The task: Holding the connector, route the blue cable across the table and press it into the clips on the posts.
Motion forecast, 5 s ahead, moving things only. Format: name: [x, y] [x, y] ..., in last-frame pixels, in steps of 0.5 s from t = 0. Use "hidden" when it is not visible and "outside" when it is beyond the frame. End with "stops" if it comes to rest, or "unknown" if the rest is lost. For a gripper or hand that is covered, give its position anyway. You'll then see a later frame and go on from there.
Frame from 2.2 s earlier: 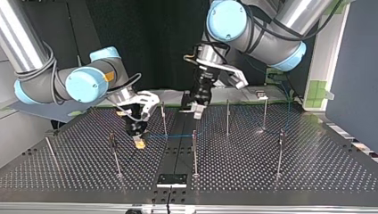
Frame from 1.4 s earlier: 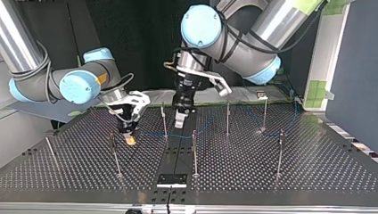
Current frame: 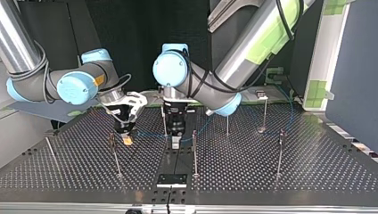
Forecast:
blue cable with connector: [230, 119] [230, 118] [229, 114] [228, 110] [227, 107] [229, 105] [225, 109] [225, 109] [224, 111] [222, 112] [221, 113]
robot's left gripper: [177, 144] [178, 143] [178, 138] [176, 122] [176, 108] [179, 94] [173, 102] [171, 105] [176, 115] [178, 116] [179, 125]
robot's right gripper: [132, 136] [132, 136] [131, 136] [134, 124] [136, 111] [137, 100] [137, 101] [135, 104] [133, 106] [125, 111] [119, 118]

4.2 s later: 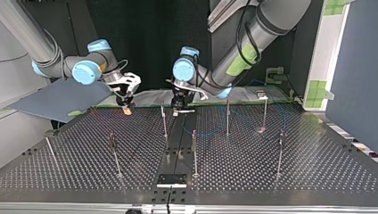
robot's left gripper: [176, 115] [180, 120] [179, 124] [178, 119] [176, 113] [165, 100] [149, 92] [143, 82] [146, 89] [145, 89] [140, 95]
robot's right gripper: [131, 108] [124, 113] [117, 118] [117, 118] [119, 118] [118, 118] [112, 118] stops

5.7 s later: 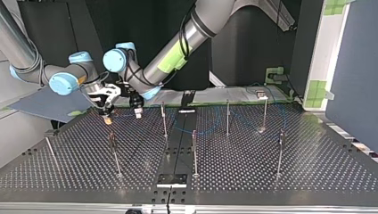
blue cable with connector: [216, 114] [216, 114] [216, 114] [216, 114] [216, 114] [213, 115] [207, 117] [202, 118] [200, 119] stops
robot's left gripper: [140, 115] [144, 116] [147, 115] [148, 114] [145, 112] [133, 121] [132, 121] [128, 128] [131, 138] [141, 151] [137, 149]
robot's right gripper: [112, 118] [112, 118] [112, 118] [112, 118] [113, 119] [107, 129] [96, 136] [82, 143] [81, 143] [82, 145] [79, 146]

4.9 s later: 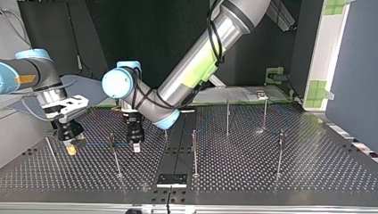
robot's left gripper: [137, 151] [138, 146] [138, 140] [129, 132] [122, 112] [141, 134] [141, 133] [149, 123] [162, 113] [168, 104] [174, 95]

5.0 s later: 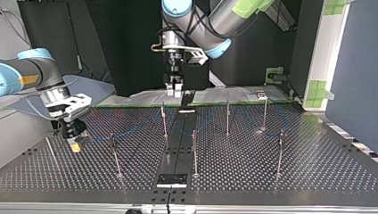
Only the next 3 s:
robot's left gripper: [174, 95] [181, 86] [188, 76] [196, 67] [199, 63] stops

